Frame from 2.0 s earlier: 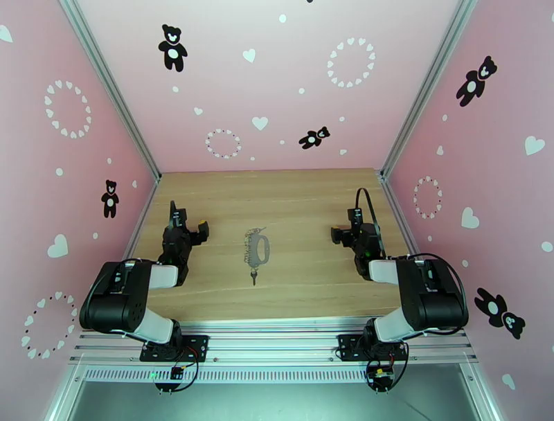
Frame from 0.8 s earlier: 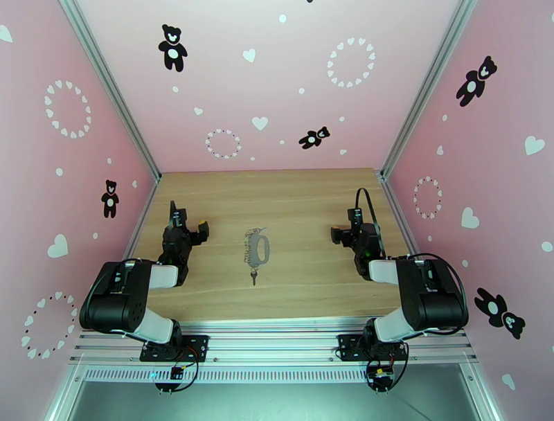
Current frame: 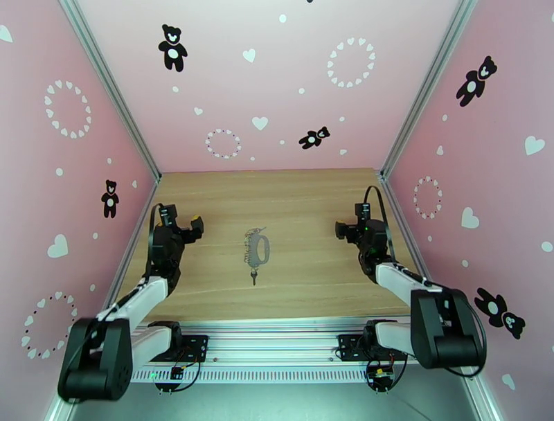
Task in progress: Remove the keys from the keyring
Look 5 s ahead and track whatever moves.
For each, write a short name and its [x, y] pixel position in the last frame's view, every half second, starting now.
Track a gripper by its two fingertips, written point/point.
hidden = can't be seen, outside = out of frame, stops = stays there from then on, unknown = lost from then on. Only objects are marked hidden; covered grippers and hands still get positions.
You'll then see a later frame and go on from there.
metal keyring plate with keys: [256, 251] [256, 251] [256, 251] [256, 251] [256, 251] [256, 251] [256, 251] [257, 251] [260, 251] [265, 235] [264, 241]
left gripper: [196, 218]/[170, 219] [187, 227]/[166, 240] [230, 243]/[207, 247] [255, 253]/[238, 245] [261, 256]/[258, 232] [260, 251]/[258, 238] [259, 245]/[258, 240] [259, 241]/[258, 239] [259, 237]/[258, 234] [260, 227]/[259, 225] [265, 223]/[264, 220]
right gripper: [338, 225]/[364, 225] [336, 225]/[358, 234] [307, 246]/[332, 249] [293, 258]/[318, 258] [294, 262]/[319, 262] [295, 262]/[320, 262] [296, 263]/[321, 263] [294, 262]/[317, 259] [290, 260]/[308, 248] [279, 251]/[297, 235] [274, 243]/[289, 229]

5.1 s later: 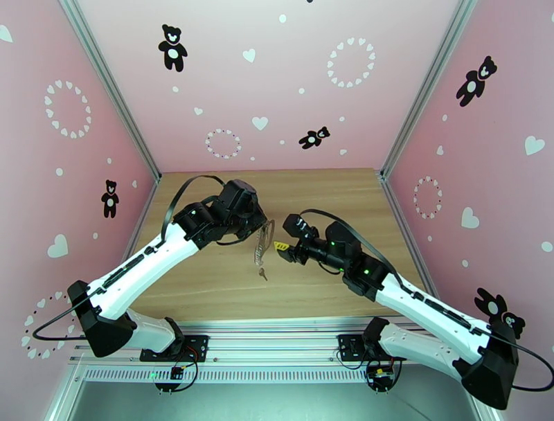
metal keyring plate with keys: [264, 243] [270, 237] [273, 235] [269, 239] [274, 237] [275, 231] stops
right gripper: [274, 243]/[288, 229] [270, 236]/[282, 223] [271, 232]/[279, 220] [273, 230]/[278, 219] [275, 228]/[280, 218] [274, 229]/[278, 217] [275, 229]/[279, 217] [276, 228]/[280, 216] [277, 226]/[280, 216] [277, 224]/[280, 217] [278, 221]/[280, 217]

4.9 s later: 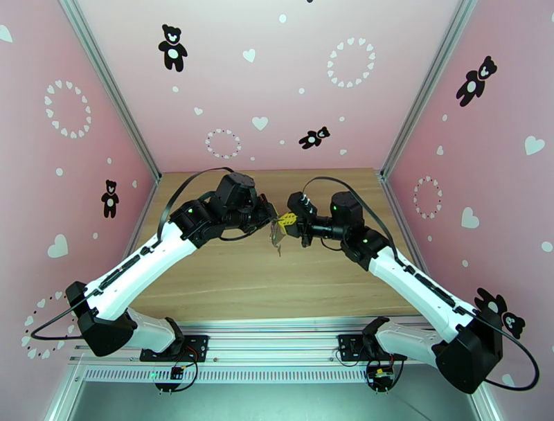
metal keyring plate with keys: [277, 233] [276, 233] [276, 229] [277, 236] [279, 245] [282, 245] [284, 246] [284, 243] [287, 247] [289, 247] [287, 243]
left gripper: [276, 219]/[275, 217] [275, 218]/[275, 216] [275, 217]/[274, 214] [265, 225]/[258, 218] [259, 237]/[247, 224] [277, 245]/[268, 231] [284, 239]/[278, 228] [285, 236]/[280, 230] [286, 233]/[283, 230] stops
right gripper: [278, 222]/[280, 217] [279, 218]/[280, 215] [279, 217]/[280, 215] [281, 224]/[282, 222] [284, 231]/[285, 228] stops

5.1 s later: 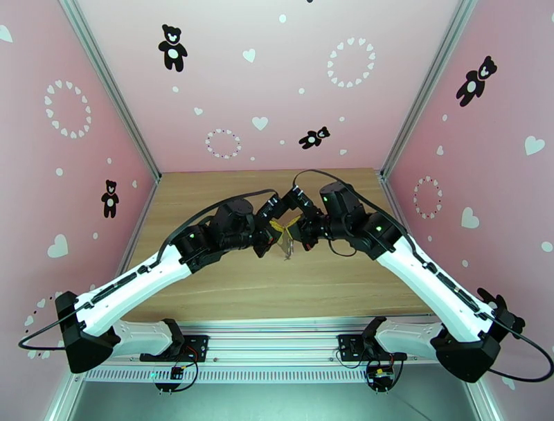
left gripper: [284, 230]/[283, 228] [280, 235]/[276, 227] [280, 240]/[275, 228] [284, 243]/[279, 229] [283, 240]/[279, 230] [285, 237]/[280, 228] [286, 234]/[282, 226] [286, 229]/[283, 224] [286, 226]/[284, 223] [284, 224]/[283, 222] [284, 236]/[283, 233]
right gripper: [287, 229]/[287, 226] [287, 230]/[288, 227] [286, 232]/[287, 230] [286, 233]/[287, 231] [286, 229]/[287, 227] [287, 226]/[288, 223] [288, 225]/[289, 222] [289, 224]/[290, 221] [291, 226]/[294, 221] [294, 232]/[300, 221] [293, 246]/[301, 228]

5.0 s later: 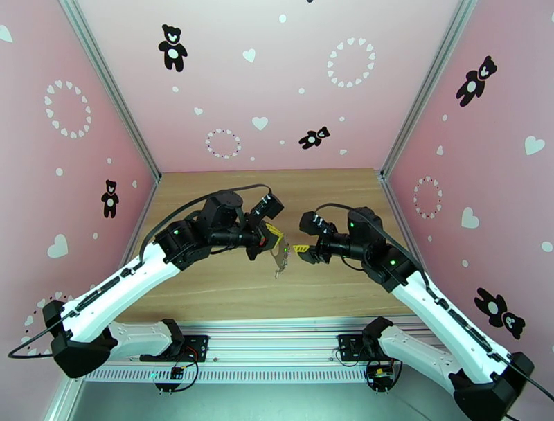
metal keyring plate with keys: [280, 252] [281, 256] [283, 251] [285, 254] [281, 252] [284, 254] [293, 247] [290, 249] [293, 248] [293, 246] [288, 246]
right gripper: [293, 247]/[301, 229] [287, 252]/[293, 233] [284, 249]/[291, 233] [287, 240]/[289, 235] [289, 241]/[290, 238] [291, 239]/[292, 236] [296, 240]/[297, 237] [297, 238]/[298, 236] [294, 235]/[295, 232] [293, 231]/[293, 229] [291, 230]/[292, 228]

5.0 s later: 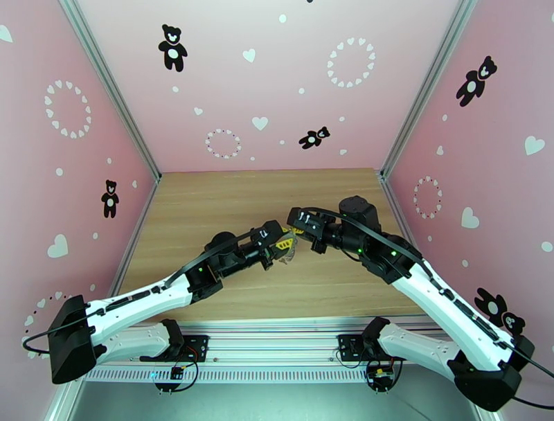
left gripper: [293, 241]/[288, 230] [291, 236]/[288, 230] [291, 231]/[289, 228] [291, 231]/[289, 228] [289, 234]/[288, 231] [285, 242]/[282, 234] [282, 248]/[276, 231] [289, 244]/[284, 228] [290, 241]/[285, 228] [289, 240]/[285, 231] [288, 236]/[287, 232]

